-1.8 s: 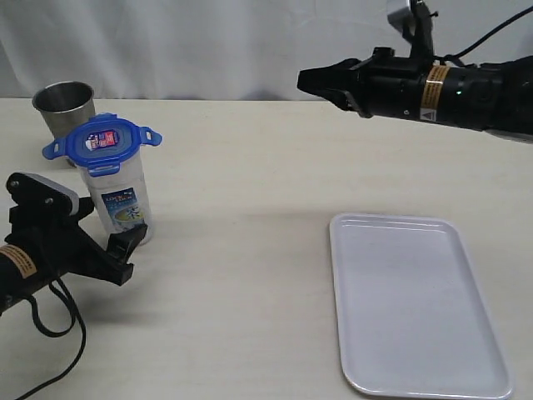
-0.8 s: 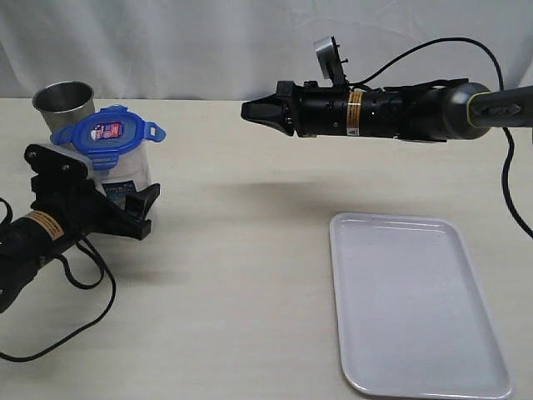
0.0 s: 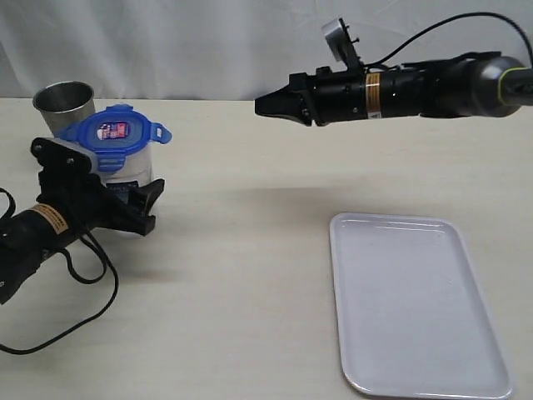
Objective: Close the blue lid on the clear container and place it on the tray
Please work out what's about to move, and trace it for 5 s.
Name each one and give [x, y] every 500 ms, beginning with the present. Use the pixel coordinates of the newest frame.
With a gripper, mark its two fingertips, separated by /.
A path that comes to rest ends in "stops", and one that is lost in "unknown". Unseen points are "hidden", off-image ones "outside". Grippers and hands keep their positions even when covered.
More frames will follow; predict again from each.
clear container with blue lid: [122, 173] [155, 197] [150, 216] stops
robot's left gripper: [118, 166]/[164, 186] [161, 182]/[189, 221] [178, 206]/[176, 260] [178, 204]/[176, 260] [178, 203]/[176, 259] [178, 203]/[176, 259] [178, 204]/[176, 260] [178, 203]/[176, 259] [178, 202]/[177, 257] [178, 202]/[177, 257] [176, 206]/[175, 262]
robot's right gripper: [253, 110]/[254, 110] [273, 46]/[274, 47] [333, 30]/[338, 29] [353, 109]/[371, 108] [206, 119]/[237, 116] [161, 152]/[193, 136] [169, 184]/[200, 169] [166, 149]/[197, 134] [157, 161]/[190, 148] [161, 170]/[190, 159] [154, 187]/[183, 178]

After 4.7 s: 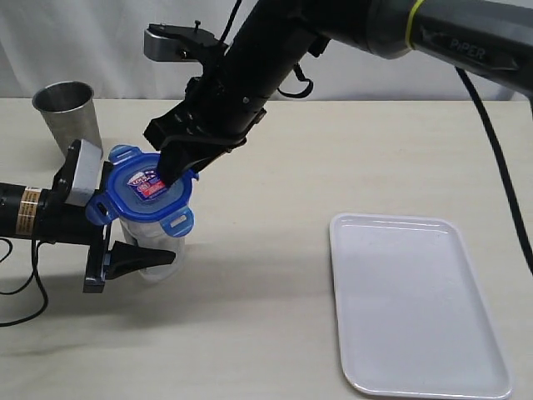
clear container with blue lid: [150, 214] [145, 215] [141, 216] [141, 214] [147, 210] [148, 209] [148, 209] [147, 210] [146, 205] [145, 197] [146, 195]
robot's left gripper: [177, 203]/[176, 258] [175, 206]/[174, 261] [171, 205]/[170, 260] [171, 206]/[169, 261] [176, 198]/[178, 252] [176, 198]/[178, 251] [176, 198]/[178, 251] [174, 201]/[176, 253] [169, 196]/[174, 246] [164, 189]/[172, 237] [170, 178]/[179, 226]
robot's right gripper: [161, 179]/[190, 169] [152, 191]/[181, 183] [150, 195]/[169, 192] [133, 192]/[159, 190] [130, 145]/[162, 137] [148, 139]/[161, 107] [182, 211]/[175, 171] [173, 226]/[164, 188] [166, 225]/[157, 195] [161, 203]/[159, 174] [169, 190]/[184, 145]

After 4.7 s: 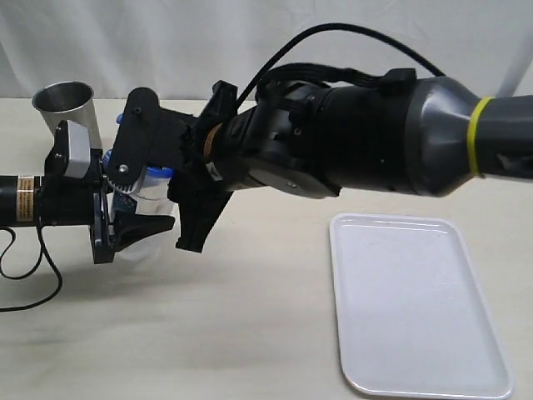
clear container with blue lid: [145, 193] [147, 195] [150, 198] [150, 198] [154, 191] [152, 190] [156, 196] [156, 203] [147, 238] [151, 252] [160, 214]
robot's left gripper: [166, 182]/[176, 229] [173, 184]/[179, 234] [175, 186]/[180, 236] [175, 186]/[180, 237] [170, 189]/[178, 236] [164, 188]/[174, 234] [168, 187]/[175, 237] [179, 183]/[177, 244] [176, 208]/[167, 268] [176, 217]/[162, 280] [184, 213]/[173, 277]
robot's right gripper: [176, 190]/[184, 156] [148, 205]/[165, 155] [83, 129]/[129, 99] [106, 183]/[146, 154] [133, 189]/[165, 162] [136, 193]/[155, 171] [133, 202]/[149, 165] [165, 176]/[162, 127] [172, 238]/[160, 203] [174, 255]/[164, 230] [184, 240]/[175, 214]

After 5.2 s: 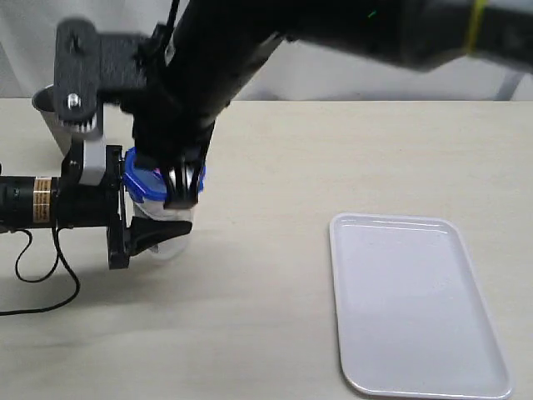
clear container with blue lid: [164, 198] [222, 179] [354, 188] [355, 211] [414, 241] [449, 254] [434, 249] [428, 249] stops
robot's left gripper: [184, 179]/[192, 231] [215, 149]/[229, 202] [341, 152]/[335, 222] [373, 199]/[321, 235] [397, 210]/[348, 251] [488, 171]/[510, 245] [448, 229]/[467, 288] [439, 227]/[461, 297] [410, 224]/[422, 294] [288, 149]/[291, 159] outside
robot's right gripper: [147, 168]/[145, 137] outside outside outside outside outside outside outside outside outside outside

